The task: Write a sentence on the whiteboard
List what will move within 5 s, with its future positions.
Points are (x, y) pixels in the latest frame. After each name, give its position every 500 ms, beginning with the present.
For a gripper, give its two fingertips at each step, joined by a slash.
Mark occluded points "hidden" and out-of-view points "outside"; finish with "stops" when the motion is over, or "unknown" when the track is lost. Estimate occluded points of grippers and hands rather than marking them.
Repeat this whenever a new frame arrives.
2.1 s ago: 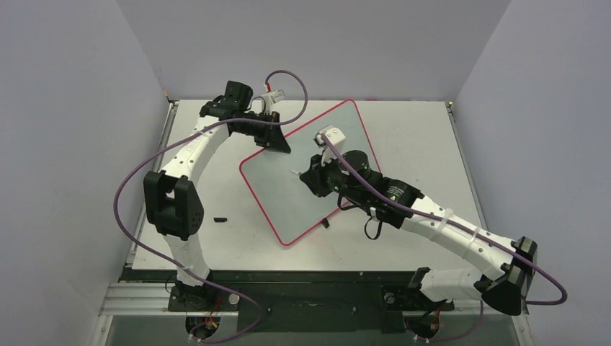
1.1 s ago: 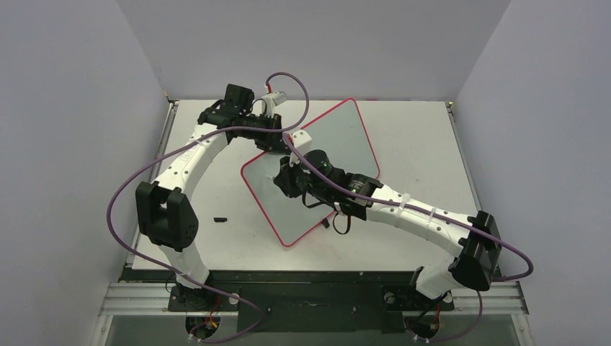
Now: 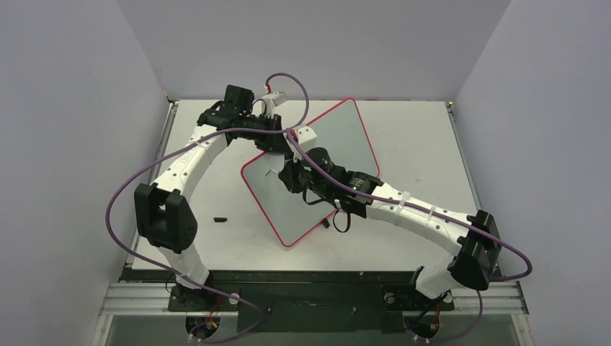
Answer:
white marker pen: (283, 177) (281, 179) (281, 180) (283, 185) (290, 195) (280, 197) (292, 179) (297, 178) (295, 184) (294, 190) (297, 189)
robot's right gripper: (281, 174)/(284, 173) (279, 176)/(283, 175) (279, 177)/(282, 176) (281, 182)/(284, 181) (290, 195)/(293, 194) (278, 195)/(281, 193) (289, 177)/(293, 175) (296, 175)/(299, 174) (290, 180)/(293, 178) (289, 187)/(292, 186) (295, 186)/(298, 185)

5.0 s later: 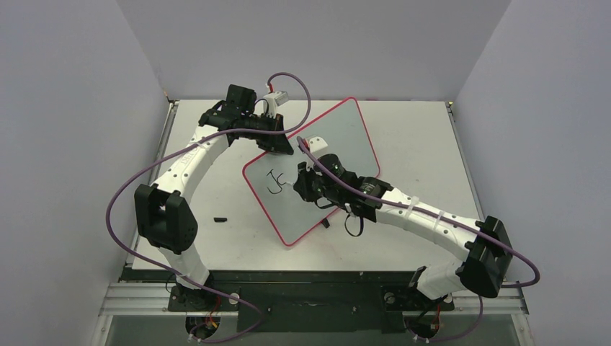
white marker pen: (298, 188) (297, 181) (294, 178) (294, 176) (295, 171) (296, 166) (299, 172) (302, 173) (301, 163) (303, 167) (309, 182)
robot's right gripper: (296, 186)/(299, 184) (294, 176)/(297, 175) (291, 177)/(294, 176) (294, 173)/(297, 171) (295, 161)/(298, 160) (294, 163)/(297, 162) (297, 171)/(300, 169) (300, 171)/(303, 169) (299, 161)/(302, 160) (300, 164)/(303, 163) (308, 185)/(311, 184)

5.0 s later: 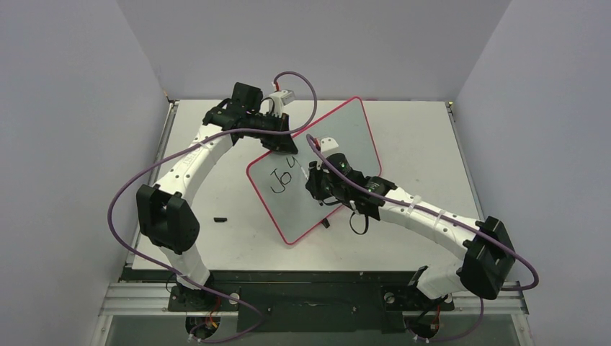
white marker pen: (309, 183) (307, 188) (316, 184) (336, 178) (346, 179) (346, 179) (346, 178) (344, 178) (340, 173) (335, 182) (332, 193)
robot's left gripper: (296, 150)/(297, 150) (297, 150)/(298, 150) (298, 150)/(299, 150) (294, 150)/(295, 150) (285, 149)/(288, 150) (279, 151)/(284, 153) (273, 143)/(283, 148) (269, 125)/(283, 134) (297, 153)/(305, 178) (313, 167)/(312, 191) (327, 172)/(325, 187)
robot's right gripper: (308, 185)/(311, 184) (306, 191)/(309, 190) (306, 191)/(309, 190) (341, 177)/(345, 176) (344, 183)/(348, 182) (344, 183)/(347, 182) (344, 183)/(347, 182) (344, 182)/(347, 181) (338, 173)/(341, 172) (334, 187)/(336, 186) (327, 195)/(329, 194)

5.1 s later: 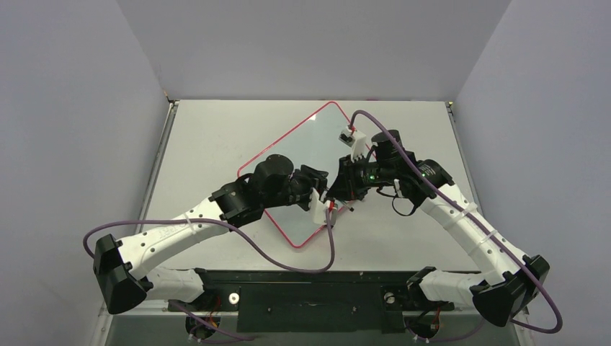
white marker pen: (332, 194) (333, 187) (336, 176) (338, 166) (338, 166) (339, 166) (352, 163) (358, 167) stops
robot's left gripper: (327, 173)/(326, 185) (328, 178)/(328, 181) (333, 164)/(334, 166) (333, 163)/(334, 165) (333, 163)/(333, 166) (331, 163)/(333, 170) (286, 149)/(298, 173) (242, 128)/(261, 138) (240, 131)/(255, 131) (251, 131)/(263, 130) (259, 127)/(269, 126)
robot's right gripper: (327, 195)/(329, 194) (327, 189)/(339, 182) (334, 170)/(346, 166) (334, 164)/(342, 161) (332, 165)/(338, 164) (332, 168)/(335, 167) (353, 160)/(356, 159) (357, 166)/(360, 165) stops

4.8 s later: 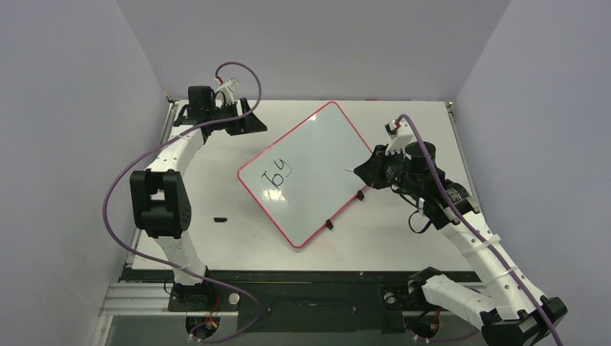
white marker pen: (358, 171) (358, 173) (357, 174) (347, 169) (325, 160) (318, 150) (315, 150) (314, 144) (317, 149) (322, 161) (324, 155)
robot's left gripper: (255, 129)/(266, 127) (278, 139)/(286, 138) (290, 149)/(291, 149) (293, 148)/(294, 148) stops
robot's right gripper: (356, 170)/(359, 169) (356, 171)/(359, 170) (356, 171)/(359, 171) (345, 166)/(348, 166) (320, 159)/(323, 158) (315, 146)/(318, 145) (311, 150)/(314, 149) (311, 142)/(314, 142) (314, 148)/(317, 148) (319, 159)/(322, 159) (321, 153)/(324, 152)

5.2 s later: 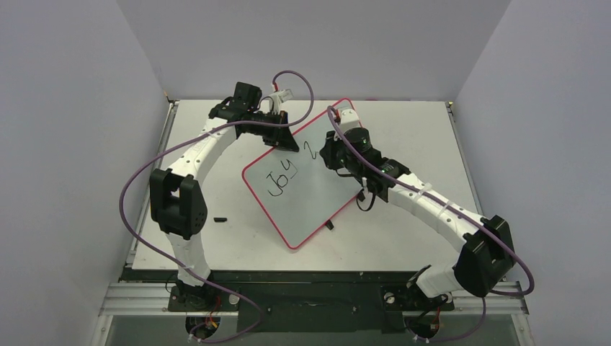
white marker pen: (325, 153) (317, 144) (313, 142) (315, 141) (324, 138) (326, 140) (324, 146) (326, 151) (325, 148) (324, 142) (328, 143)
robot's right gripper: (321, 152)/(324, 151) (313, 143)/(316, 142) (308, 140)/(311, 139) (311, 142)/(315, 141) (327, 134)/(330, 133) (322, 140)/(325, 140) (322, 147)/(325, 146) (324, 152)/(327, 151) (323, 150)/(326, 149) (321, 139)/(324, 139) (325, 140)/(328, 140)

